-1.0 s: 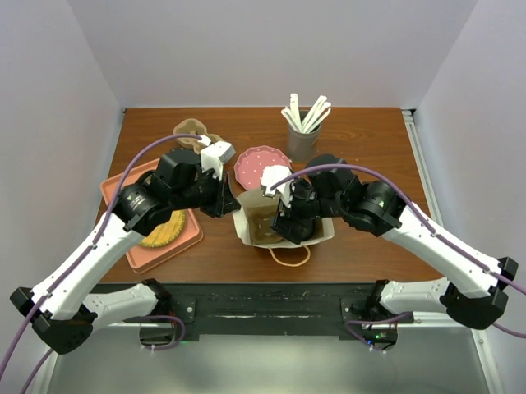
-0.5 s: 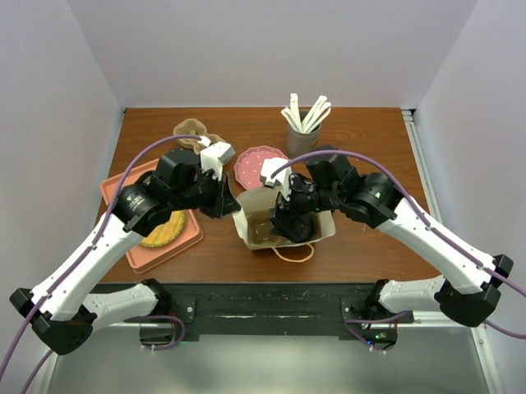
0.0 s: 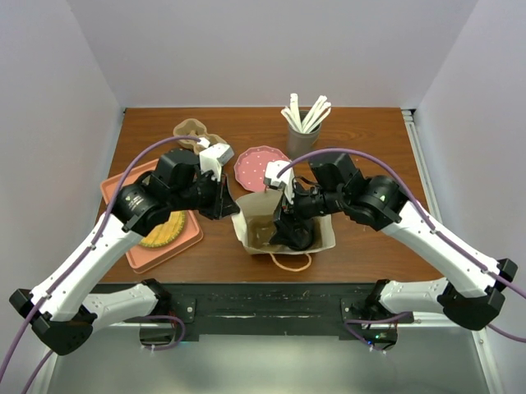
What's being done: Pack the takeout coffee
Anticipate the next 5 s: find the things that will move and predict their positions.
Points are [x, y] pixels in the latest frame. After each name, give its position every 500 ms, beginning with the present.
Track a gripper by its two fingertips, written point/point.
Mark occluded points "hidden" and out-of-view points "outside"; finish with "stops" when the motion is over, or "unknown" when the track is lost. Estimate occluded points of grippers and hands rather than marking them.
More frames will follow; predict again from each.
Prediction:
coffee cup with black lid: [299, 235] [294, 235] [290, 233] [287, 231] [286, 231] [287, 229] stops
robot's left gripper: [239, 209]/[239, 209] [239, 209]/[239, 209] [239, 210]/[239, 210] [239, 211]/[239, 211] [239, 211]/[239, 211] [239, 211]/[239, 211] [227, 192]/[241, 198] [214, 170]/[238, 180] [210, 164]/[239, 175] stops
robot's right gripper: [270, 241]/[275, 213] [273, 238]/[281, 212] [269, 232]/[279, 208] [266, 219]/[282, 198] [265, 207]/[283, 186] [266, 196]/[284, 174] [258, 153]/[277, 136] [294, 92]/[314, 90] [332, 101]/[340, 102] [324, 105]/[330, 106] [324, 105]/[331, 106]

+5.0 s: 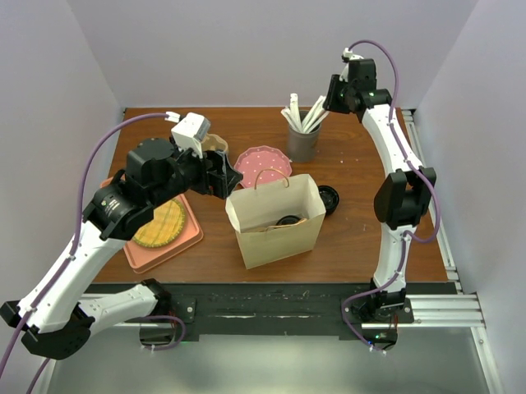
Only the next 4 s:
white wrapped straw: [314, 121] [314, 121] [320, 113] [334, 90] [315, 120] [298, 168] [278, 191] [270, 199] hidden
robot's left gripper: [212, 163]/[241, 174] [211, 163]/[240, 174] [209, 162]/[238, 174] [206, 159]/[236, 172] [196, 156]/[227, 169] [188, 154]/[220, 166] [189, 159]/[221, 171] stops
robot's right gripper: [324, 105]/[331, 106] [327, 111]/[328, 111] [332, 98]/[332, 98] [360, 69]/[360, 69] [350, 107]/[351, 107] [338, 143]/[338, 143] [303, 160]/[303, 160] [274, 169]/[277, 165] [267, 171]/[286, 153]

